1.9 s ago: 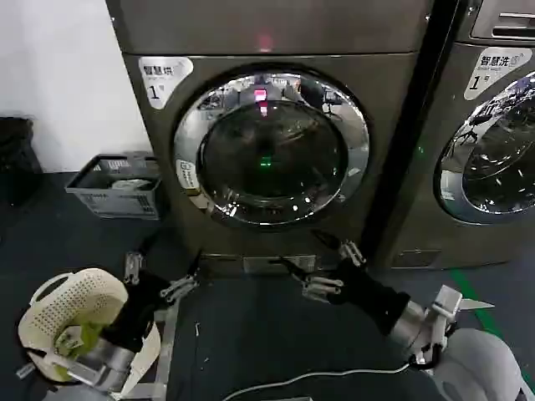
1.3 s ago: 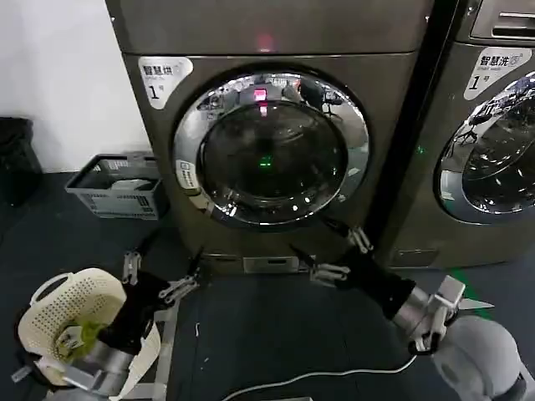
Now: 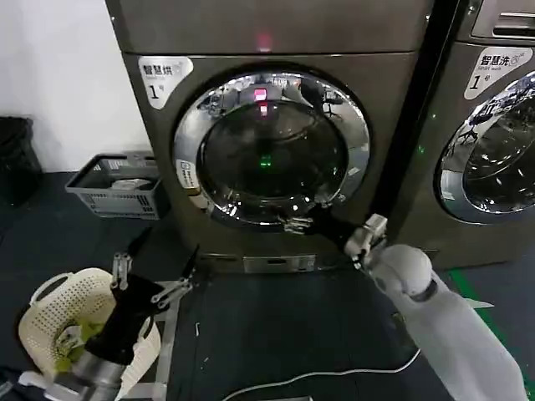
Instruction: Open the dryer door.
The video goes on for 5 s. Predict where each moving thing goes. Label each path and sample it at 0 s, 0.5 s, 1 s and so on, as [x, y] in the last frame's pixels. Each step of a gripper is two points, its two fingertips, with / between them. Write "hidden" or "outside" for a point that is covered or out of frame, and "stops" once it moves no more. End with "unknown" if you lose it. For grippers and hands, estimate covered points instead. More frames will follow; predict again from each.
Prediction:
round chrome-rimmed glass dryer door: [272, 150] [272, 150] [272, 150] [272, 150] [272, 150] [272, 150] [272, 150] [272, 150] [272, 150] [270, 157] [271, 170]
left gripper: [151, 226]/[198, 245] [149, 227]/[197, 245] [147, 226]/[196, 244] [145, 228]/[194, 246] [143, 228]/[192, 246] [141, 228]/[190, 247] [139, 228]/[188, 247] [138, 229]/[186, 248] [135, 228]/[184, 249] [118, 223]/[167, 240] [103, 217]/[151, 231]
right gripper: [270, 210]/[293, 186] [247, 200]/[273, 178] [237, 197]/[260, 174] [212, 194]/[239, 170] [201, 191]/[229, 168] [194, 191]/[221, 167] [186, 190]/[213, 166] [181, 189]/[205, 164] [177, 195]/[199, 169] [175, 214]/[193, 182] [189, 245]/[197, 204]

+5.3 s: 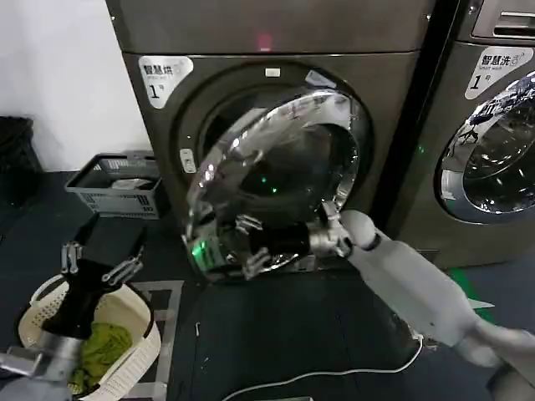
round chrome-rimmed glass dryer door: [273, 183] [291, 201] [296, 207] [315, 215] [355, 232] [406, 240] [449, 229] [463, 209] [465, 200] [468, 191] [468, 192]
left gripper: [98, 213]/[145, 226] [130, 208]/[172, 226] [186, 203]/[222, 231] [237, 198]/[270, 232] [282, 197]/[316, 230] [333, 197]/[365, 232] [380, 188]/[412, 226] [403, 179]/[437, 216] [411, 183]/[444, 219] [419, 188]/[451, 222] [329, 216]/[344, 247]
right gripper: [212, 272]/[209, 223] [271, 294]/[259, 238] [340, 278]/[343, 227] [388, 271]/[402, 220] outside outside outside outside outside outside outside

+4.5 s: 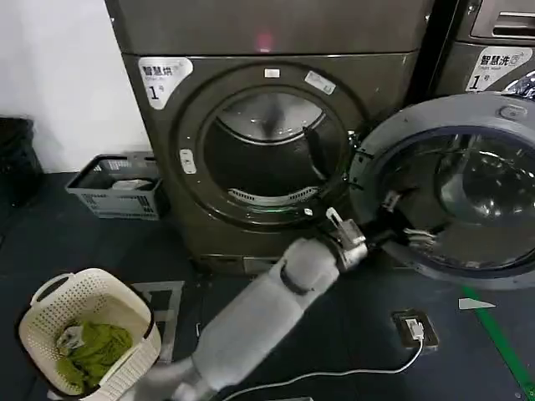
left gripper: [419, 188]/[451, 222] [329, 216]/[344, 247] [239, 244]/[237, 272] [166, 260]/[158, 274] [131, 251]/[125, 260] [113, 245]/[108, 255] [93, 246]/[89, 256] [93, 290]/[88, 301] [101, 310]/[96, 321] stops

